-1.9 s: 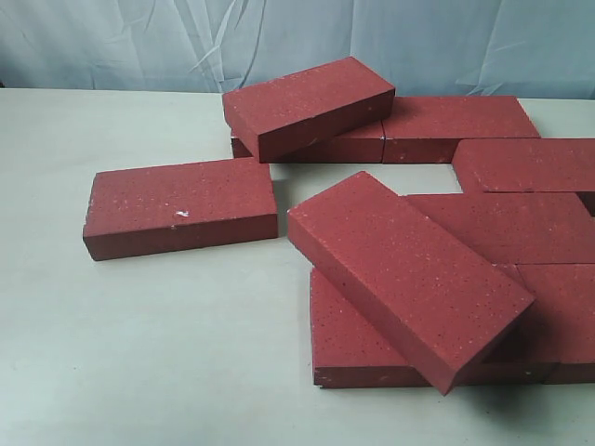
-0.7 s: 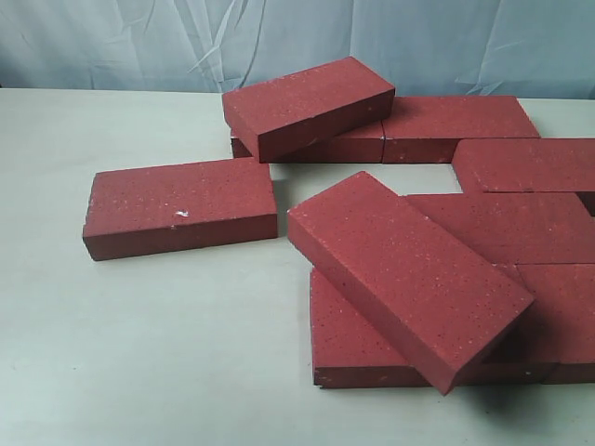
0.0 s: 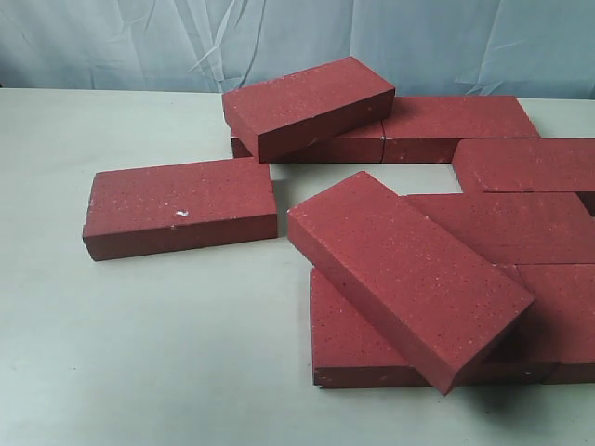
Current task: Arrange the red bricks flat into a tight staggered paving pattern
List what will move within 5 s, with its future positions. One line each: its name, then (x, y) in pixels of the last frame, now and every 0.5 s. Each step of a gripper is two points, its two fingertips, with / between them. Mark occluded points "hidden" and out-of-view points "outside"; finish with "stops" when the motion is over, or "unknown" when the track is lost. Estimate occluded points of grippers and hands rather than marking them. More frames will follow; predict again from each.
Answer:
red brick with white chip: (182, 207) (182, 207) (185, 207) (193, 205) (203, 201) (225, 192) (246, 188) (260, 187) (262, 187) (278, 186) (302, 183)
robot's left gripper: outside (6, 180)/(6, 180) (48, 227)/(48, 227) (92, 246)/(92, 246) (112, 230)/(112, 230) (137, 208)/(137, 208) (159, 203)/(159, 203) (174, 204)/(174, 204) (140, 196)/(140, 196) (171, 195)/(171, 195) (224, 190)/(224, 190)

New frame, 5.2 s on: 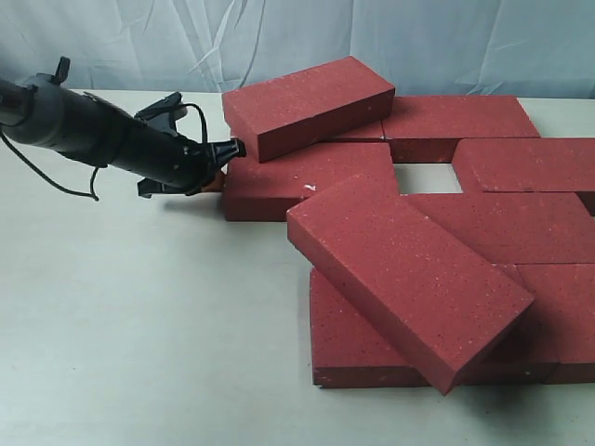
speckled red brick: (408, 276) (408, 276) (408, 276) (408, 276) (406, 277) (395, 285) (393, 298) stops
robot's left gripper: (229, 187)/(229, 187) (237, 181)/(237, 181) (207, 185)/(207, 185) (187, 156)/(187, 156) (178, 179)/(178, 178) (176, 180)/(176, 180) (175, 172)/(175, 172) (185, 188)/(185, 188) (195, 197)/(196, 196) (218, 196)/(218, 196) (233, 195)/(233, 195)
robot's right gripper: outside outside outside (560, 188)/(560, 188) (433, 189)/(433, 189) (375, 204)/(375, 204) (347, 209)/(347, 209) (373, 212)/(373, 212) (369, 206)/(369, 206) (372, 181)/(372, 181) (374, 163)/(374, 163)

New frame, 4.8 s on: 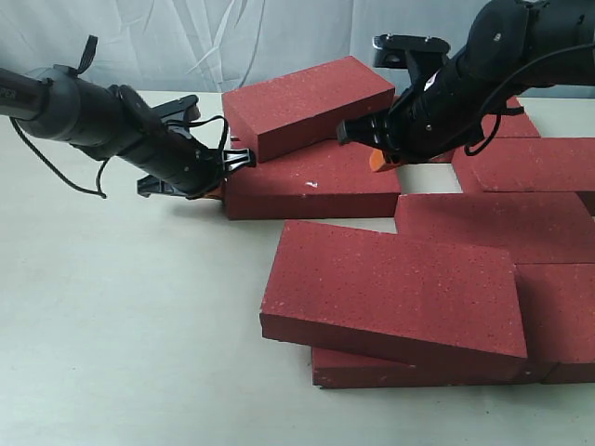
robot's left gripper: (228, 196)/(229, 196) (236, 193)/(236, 193) (230, 190)/(231, 190) (230, 188)/(230, 188) (213, 186)/(213, 186) (221, 187)/(221, 187) (232, 186)/(232, 186) stops
robot's right gripper: (374, 167)/(374, 167) (374, 158)/(374, 158) (392, 145)/(392, 145) (427, 164)/(427, 164) (417, 152)/(417, 152) (402, 167)/(402, 167) (398, 169)/(398, 169) (398, 159)/(398, 159) (396, 164)/(396, 164) (401, 161)/(401, 161) (416, 133)/(416, 133)

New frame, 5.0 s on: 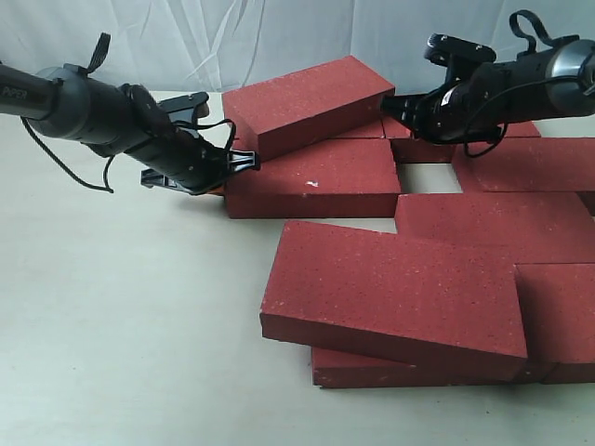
red brick with white chip: (312, 178) (311, 178) (311, 178) (311, 178) (319, 179) (336, 179) (361, 179) (388, 178) stops
robot's left gripper: (231, 189)/(232, 189) (221, 187)/(221, 187) (219, 188)/(219, 187) (219, 187)/(220, 187) (225, 188)/(226, 188) (243, 186)/(244, 186) (271, 182)/(271, 182) (306, 185)/(307, 185) (294, 207)/(294, 207) (242, 217)/(242, 217) (210, 223)/(211, 223)
robot's right gripper: (416, 133)/(416, 133) (413, 140)/(413, 140) (413, 145)/(413, 145) (409, 150)/(409, 150) (408, 149)/(408, 149) (424, 113)/(424, 113) (445, 115)/(445, 115) (451, 112)/(451, 112) (471, 113)/(471, 113) (528, 172)/(528, 172) (547, 244)/(547, 244)

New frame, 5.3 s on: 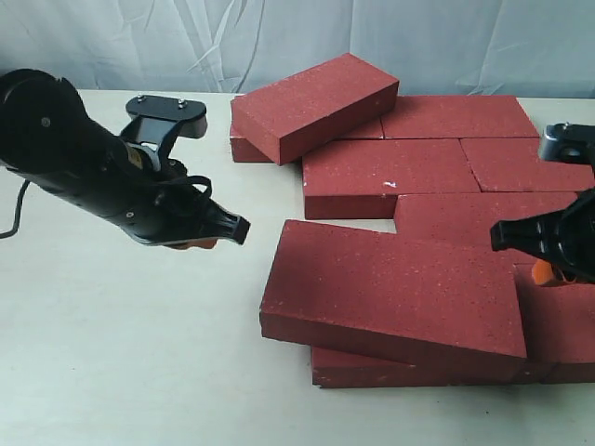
speckled red brick: (393, 298) (393, 298) (389, 297) (371, 291) (343, 285) (306, 278) (198, 280) (137, 283) stops
robot's left gripper: (213, 239)/(214, 239) (221, 229)/(222, 230) (218, 242)/(219, 242) (232, 257)/(232, 257) (231, 262)/(232, 262) (173, 226)/(174, 226) (95, 184)/(96, 184) (94, 181)/(94, 182) (98, 251)/(99, 251) (115, 267)/(116, 267) (102, 251)/(102, 251)
robot's right gripper: (543, 278)/(543, 278) (534, 295)/(534, 295) (530, 313)/(530, 313) (492, 313)/(492, 313) (467, 291)/(467, 291) (428, 280)/(428, 280) (332, 262)/(332, 262) (255, 257)/(255, 257) (388, 246)/(388, 246) (479, 220)/(479, 220) (479, 220)/(479, 220)

